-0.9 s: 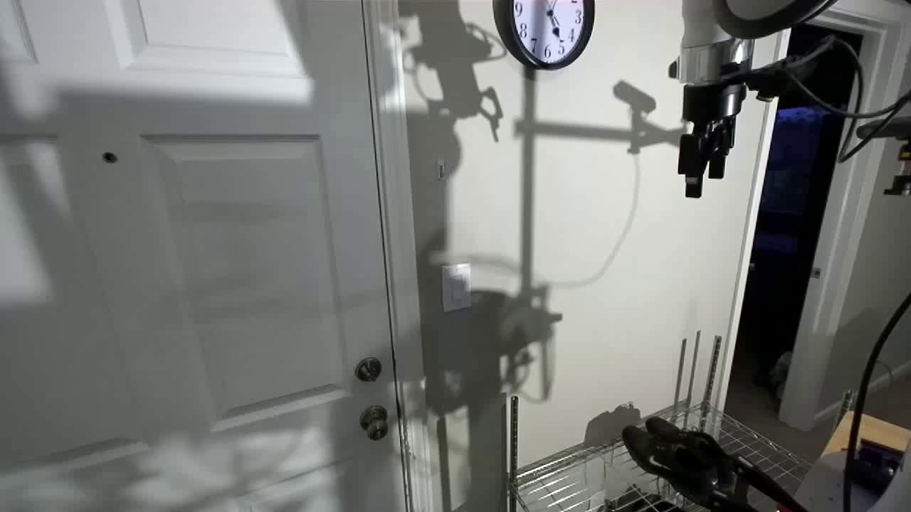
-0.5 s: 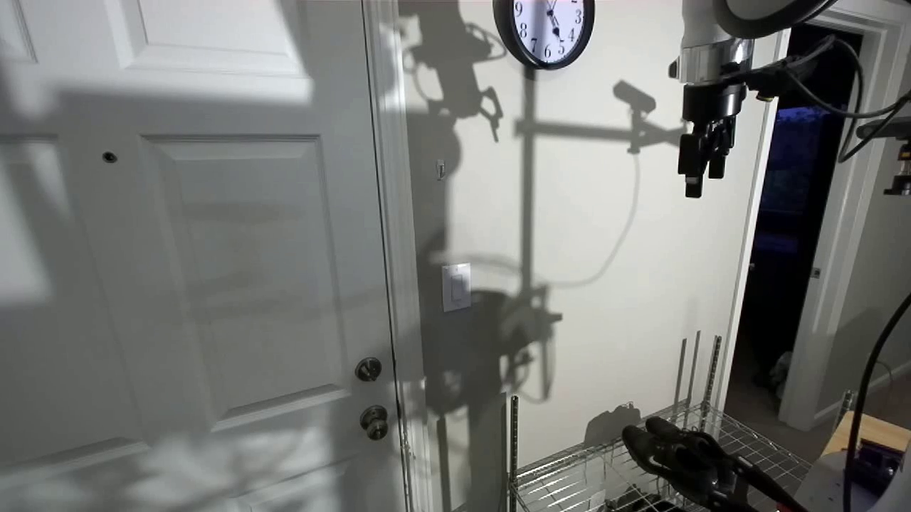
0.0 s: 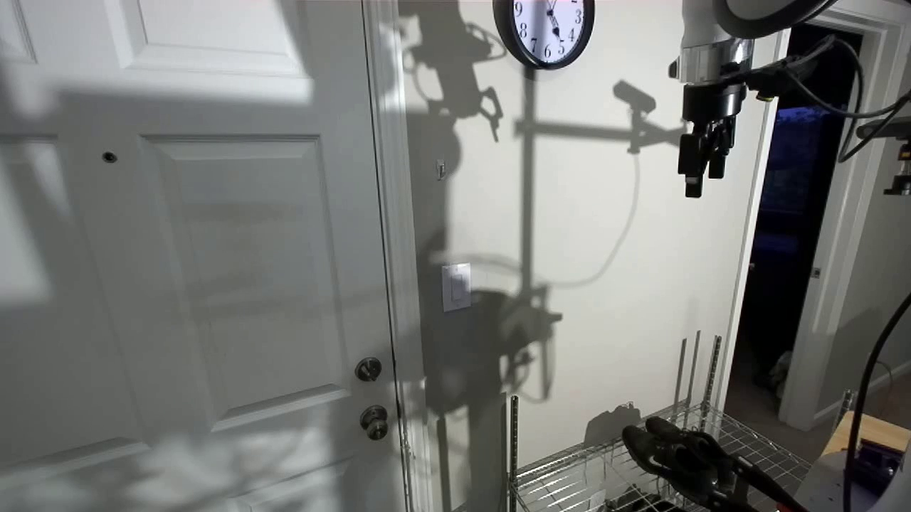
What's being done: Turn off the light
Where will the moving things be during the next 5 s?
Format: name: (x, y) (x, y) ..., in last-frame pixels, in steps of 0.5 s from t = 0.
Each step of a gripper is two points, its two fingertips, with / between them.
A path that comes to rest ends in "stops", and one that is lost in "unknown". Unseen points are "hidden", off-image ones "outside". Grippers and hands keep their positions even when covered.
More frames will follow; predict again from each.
gripper: (716, 178)/(694, 196) (716, 179)/(694, 196) (698, 183)/(676, 199) (625, 202)/(603, 216) (574, 220)/(554, 233) (567, 223)/(547, 235) (562, 227)/(543, 238) (536, 250)/(527, 253) (517, 262)/(517, 262) (500, 273)/(499, 273) (487, 284)/(486, 284)

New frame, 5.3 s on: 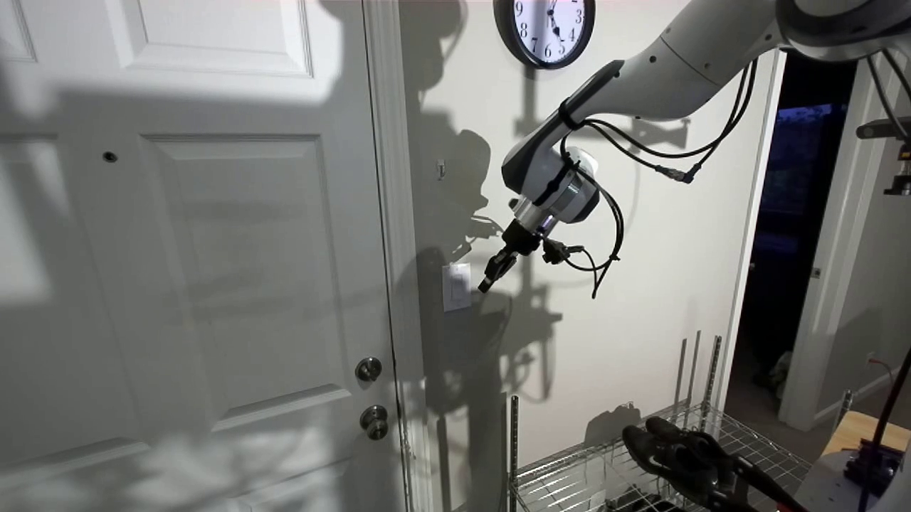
gripper: (482, 291)/(482, 291) (473, 306)/(473, 306) (467, 308)/(467, 309) (469, 307)/(468, 308) (464, 304)/(464, 305) (468, 307)/(468, 308) (467, 294)/(467, 295) (461, 293)/(460, 294) (461, 300)/(461, 300) (461, 300)/(461, 301) (448, 303)/(447, 304)

